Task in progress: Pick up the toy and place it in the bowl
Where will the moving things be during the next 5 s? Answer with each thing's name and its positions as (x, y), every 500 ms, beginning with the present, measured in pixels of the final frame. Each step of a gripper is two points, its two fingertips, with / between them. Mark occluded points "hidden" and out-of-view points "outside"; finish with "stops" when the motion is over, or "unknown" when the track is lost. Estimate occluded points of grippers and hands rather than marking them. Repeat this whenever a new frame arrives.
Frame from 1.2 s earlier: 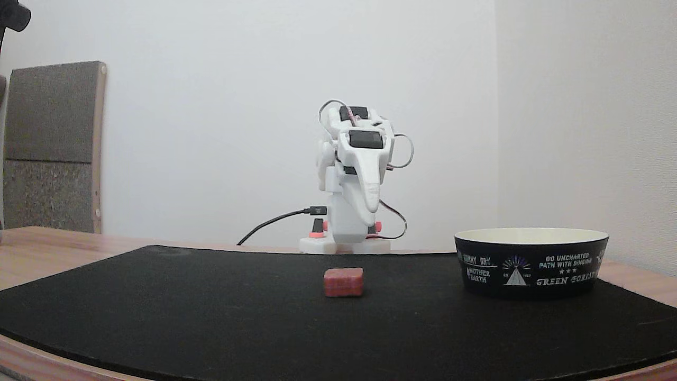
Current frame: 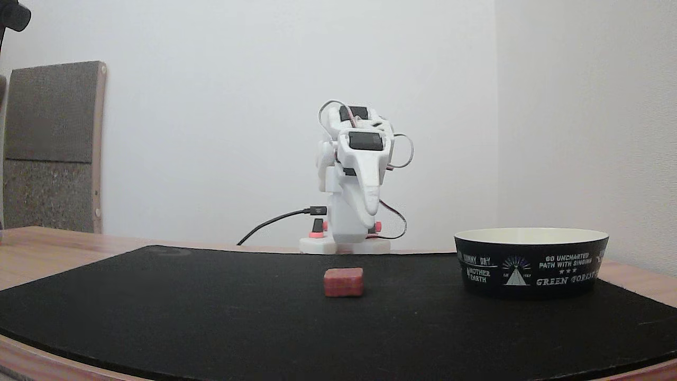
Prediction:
red toy block: (344, 283) (344, 283) (344, 283) (344, 283) (344, 283) (344, 283) (343, 283) (378, 253) (474, 169) hidden hidden
white robot gripper: (373, 212)/(371, 224) (363, 227)/(361, 235) (353, 221)/(352, 229) (349, 242)/(349, 243) (354, 286)/(353, 275) (346, 304)/(347, 288) (330, 302)/(333, 289) (368, 264)/(365, 263) (468, 172)/(448, 188) (422, 188)/(410, 202) (376, 205)/(372, 216)

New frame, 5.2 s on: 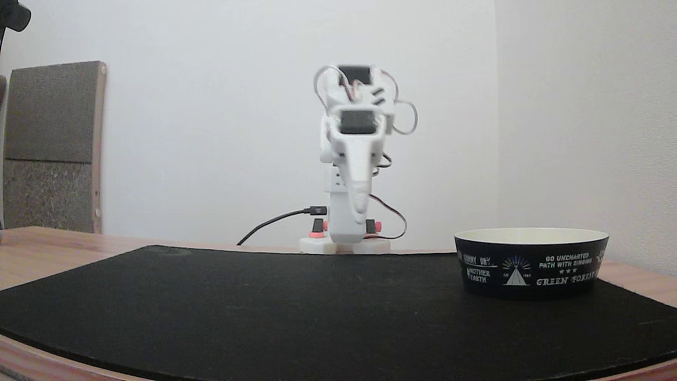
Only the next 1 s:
white robot gripper: (361, 211)/(360, 221) (373, 202)/(371, 217) (349, 213)/(349, 225)

